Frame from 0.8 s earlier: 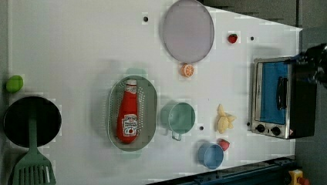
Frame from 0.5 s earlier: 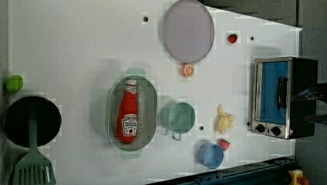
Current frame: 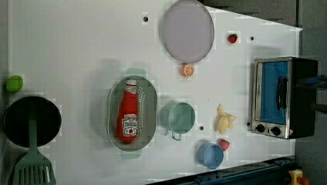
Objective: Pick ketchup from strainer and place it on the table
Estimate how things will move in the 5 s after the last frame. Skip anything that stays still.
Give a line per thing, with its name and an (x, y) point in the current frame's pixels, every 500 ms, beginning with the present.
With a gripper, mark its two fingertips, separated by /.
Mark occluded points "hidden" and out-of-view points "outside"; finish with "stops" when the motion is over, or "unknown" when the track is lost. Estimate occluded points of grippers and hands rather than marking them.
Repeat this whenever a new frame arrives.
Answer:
red ketchup bottle: (128, 113) (128, 113) (128, 113) (128, 113) (128, 113) (127, 113) (128, 113) (136, 110) (148, 106) (179, 90) (229, 65)
black robot gripper: (296, 83)/(312, 106) (198, 117)/(211, 122) (157, 129)/(168, 135) (130, 141)/(144, 144) (124, 137)/(142, 138) (116, 131)/(138, 132) (116, 127)/(138, 128) (122, 122)/(144, 125) (131, 118)/(153, 122) (161, 100)/(182, 108) (209, 74)/(229, 83)

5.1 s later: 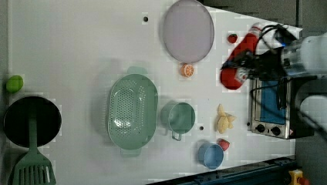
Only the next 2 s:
red ketchup bottle: (242, 59) (270, 67) (251, 75) (231, 84) (215, 90)
black robot gripper: (222, 67)/(241, 77) (254, 72)/(273, 81) (245, 74)/(262, 83) (235, 75)/(251, 86) (227, 77)/(242, 87)

